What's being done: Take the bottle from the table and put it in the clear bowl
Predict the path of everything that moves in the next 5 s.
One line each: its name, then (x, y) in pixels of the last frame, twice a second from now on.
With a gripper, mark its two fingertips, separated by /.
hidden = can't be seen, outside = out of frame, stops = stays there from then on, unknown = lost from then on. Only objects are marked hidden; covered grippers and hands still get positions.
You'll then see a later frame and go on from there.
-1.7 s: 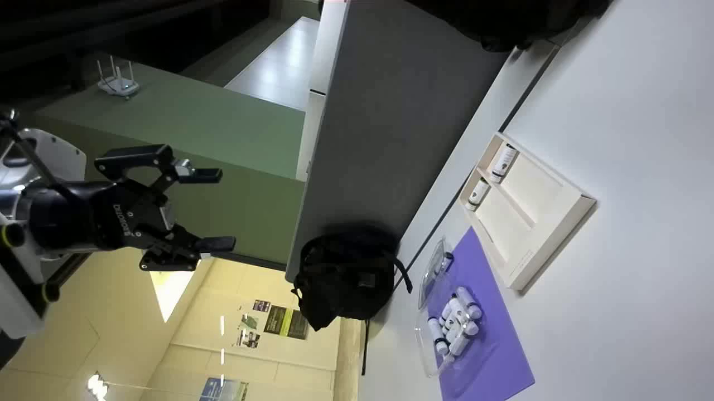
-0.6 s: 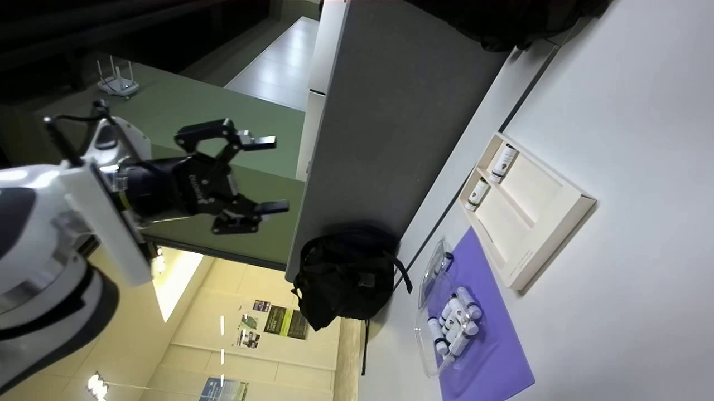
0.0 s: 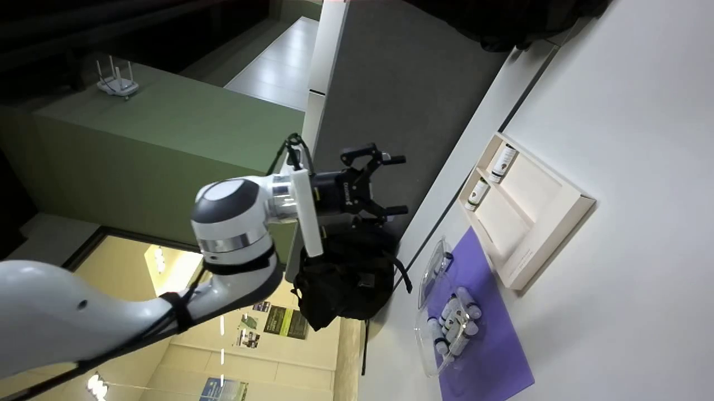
gripper: (404, 160)/(406, 206) (436, 178)/(440, 219) (441, 176)/(446, 216) (468, 188)/(471, 229) (474, 201)/(470, 237) (475, 215)/(465, 248) (480, 228)/(462, 254) (483, 233)/(457, 251) (483, 238)/(455, 252) (481, 226)/(459, 246) (472, 231)/(462, 242)

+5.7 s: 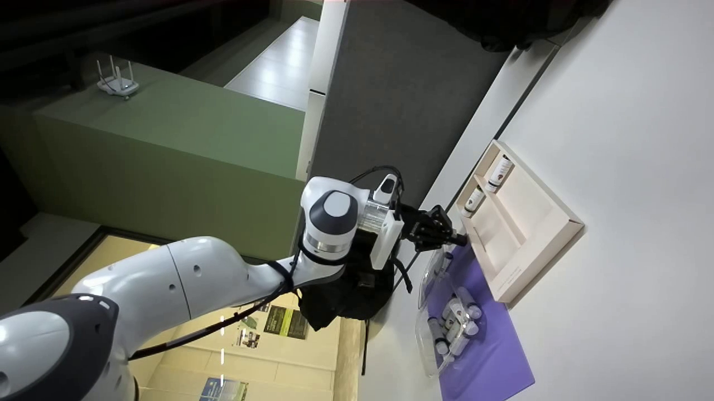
gripper: (467, 240)/(464, 243) (474, 243)/(467, 252) (476, 235)/(460, 254) (475, 234)/(451, 251) (479, 246)/(452, 257) (476, 246)/(447, 255) (470, 249)/(441, 256) (463, 253)/(436, 260) (456, 262)/(430, 269) (455, 264)/(430, 270) (451, 268)/(426, 267)

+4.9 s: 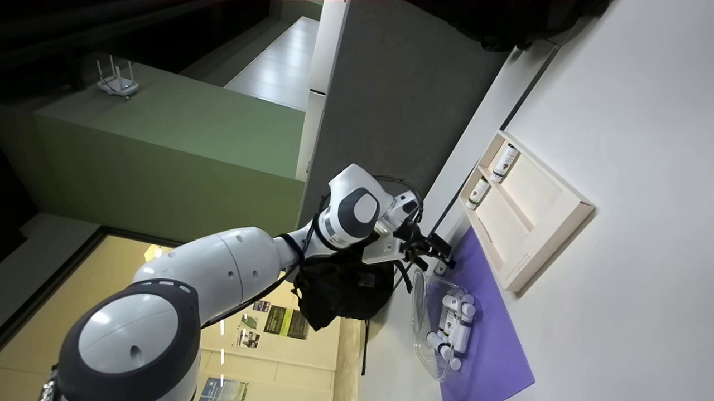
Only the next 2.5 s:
small white bottle with dark cap: (442, 266) (441, 265) (440, 265) (436, 268) (418, 291) (402, 312)
gripper: (453, 266)/(428, 269) (449, 269)/(425, 263) (451, 271)/(439, 266) (447, 266)/(438, 262) (412, 278)/(404, 276) (414, 321)/(406, 318)

